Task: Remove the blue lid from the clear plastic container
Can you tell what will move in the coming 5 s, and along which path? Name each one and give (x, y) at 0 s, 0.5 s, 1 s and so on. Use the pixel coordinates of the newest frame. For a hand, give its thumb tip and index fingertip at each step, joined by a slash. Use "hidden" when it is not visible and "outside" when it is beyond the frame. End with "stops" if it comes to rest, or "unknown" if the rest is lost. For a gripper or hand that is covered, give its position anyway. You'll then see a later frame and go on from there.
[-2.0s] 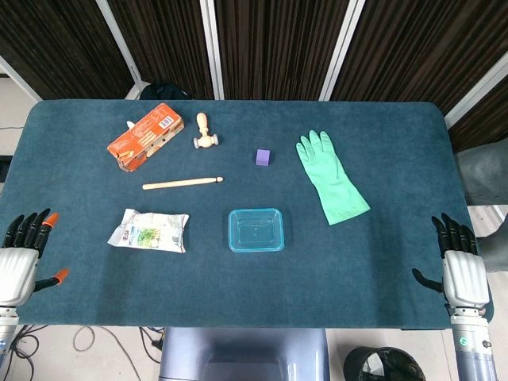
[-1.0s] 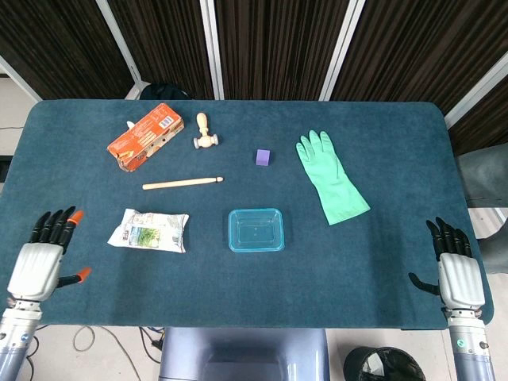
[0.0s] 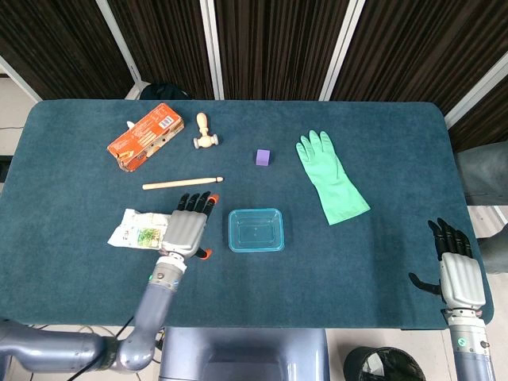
blue plastic lid: (256, 230) (256, 230) (256, 230) (256, 230) (260, 229) (260, 229) (263, 227) (270, 229) (274, 234) (277, 239) (278, 241)
clear plastic container: (256, 231) (256, 231) (256, 231) (256, 231) (260, 230) (260, 229) (263, 228) (270, 230) (274, 235) (277, 240) (278, 242)
left robot hand: (210, 251)/(217, 196) (229, 252)/(234, 198) (241, 256)/(246, 202) (251, 257)/(254, 203) (259, 254)/(259, 202) (255, 252)/(266, 199) (251, 248)/(271, 197) (257, 250)/(278, 199) (262, 255)/(282, 204) (265, 260)/(285, 211) (267, 262)/(287, 213)
right robot hand: (410, 274)/(429, 221) (410, 273)/(430, 221) (410, 273)/(430, 221) (410, 272)/(430, 220) (410, 272)/(430, 220) (406, 272)/(427, 220) (387, 264)/(403, 210) (351, 263)/(361, 210) (325, 269)/(331, 216) (309, 272)/(315, 219) (298, 274)/(304, 222)

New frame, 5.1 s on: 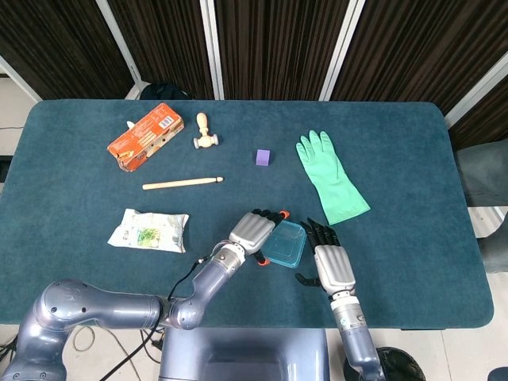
right robot hand: (296, 275)/(302, 222) (291, 272)/(296, 221) (289, 270)/(295, 218) (289, 270)/(297, 217) (290, 268)/(298, 215) (293, 267)/(300, 215) (293, 266)/(301, 215) (293, 266)/(301, 213) (291, 267)/(300, 213) (289, 265)/(300, 211) (287, 264)/(300, 209)

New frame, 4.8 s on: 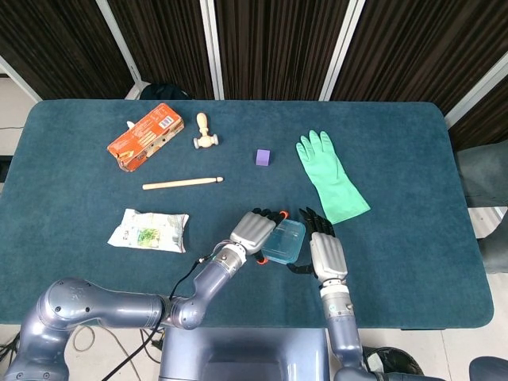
blue plastic lid: (279, 239) (279, 238) (280, 239) (281, 238) (282, 237) (282, 235) (283, 234) (283, 232) (283, 229) (284, 229) (286, 225)
left robot hand: (266, 260)/(287, 213) (267, 260)/(287, 211) (268, 261)/(289, 213) (270, 260)/(290, 211) (271, 262)/(291, 213) (272, 258)/(290, 209) (273, 255)/(289, 208) (272, 252)/(290, 203) (271, 251)/(289, 199) (271, 246)/(290, 194) (268, 240)/(286, 187)
right robot hand: (287, 264)/(300, 210) (285, 262)/(299, 207) (284, 263)/(296, 206) (284, 262)/(295, 204) (281, 257)/(290, 198) (282, 256)/(289, 202) (285, 255)/(288, 212) (291, 254)/(289, 227) (294, 251)/(291, 231) (294, 244)/(295, 233) (299, 239)/(299, 231)

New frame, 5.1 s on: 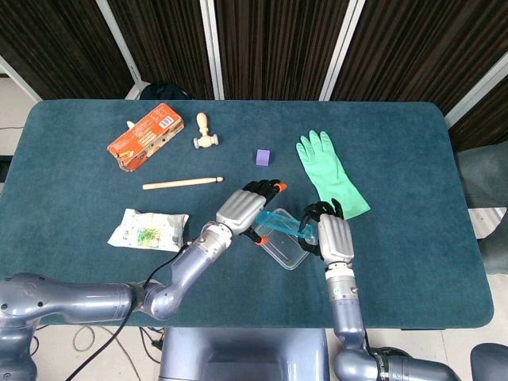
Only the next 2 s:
blue plastic lid: (287, 225) (307, 206) (354, 204) (371, 223) (376, 245)
left robot hand: (268, 240)/(286, 186) (245, 230)/(259, 171) (202, 231)/(211, 169) (175, 240)/(181, 178) (147, 255)/(149, 194)
right robot hand: (299, 238)/(300, 230) (319, 219)/(321, 211) (362, 216)/(364, 209) (384, 233)/(395, 198) (405, 247)/(419, 204)

